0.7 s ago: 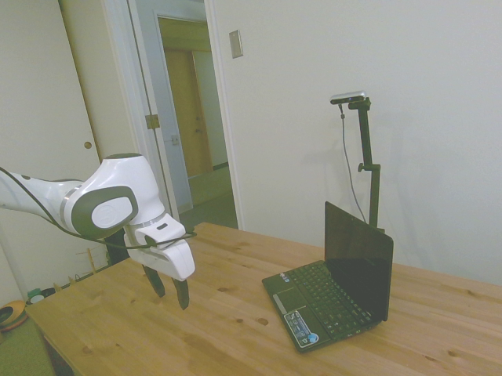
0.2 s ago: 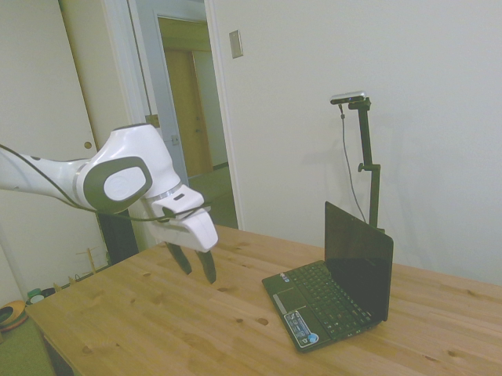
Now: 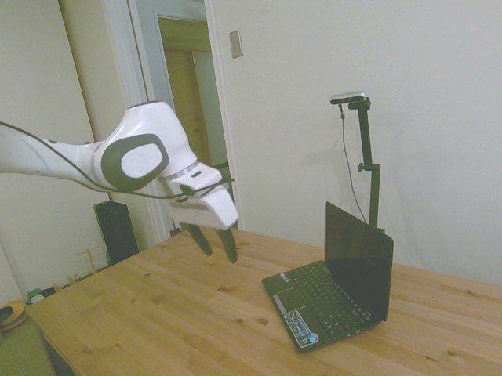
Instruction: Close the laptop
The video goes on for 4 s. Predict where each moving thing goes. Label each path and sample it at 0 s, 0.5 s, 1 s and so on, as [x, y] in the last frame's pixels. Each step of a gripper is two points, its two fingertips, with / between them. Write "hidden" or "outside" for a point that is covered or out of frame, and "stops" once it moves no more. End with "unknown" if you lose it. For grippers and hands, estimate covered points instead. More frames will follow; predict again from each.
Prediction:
black laptop: [334, 285] [334, 285] [334, 285] [334, 285] [334, 285] [334, 285] [330, 288] [322, 296] [319, 305]
robot gripper: [209, 255]/[234, 263] [271, 214]/[298, 216] [337, 196]/[368, 194] [378, 205]/[411, 205] [381, 213]/[408, 216] [373, 218]/[386, 221] [351, 230]/[356, 232] [308, 241]/[312, 243] [283, 269]/[286, 270]

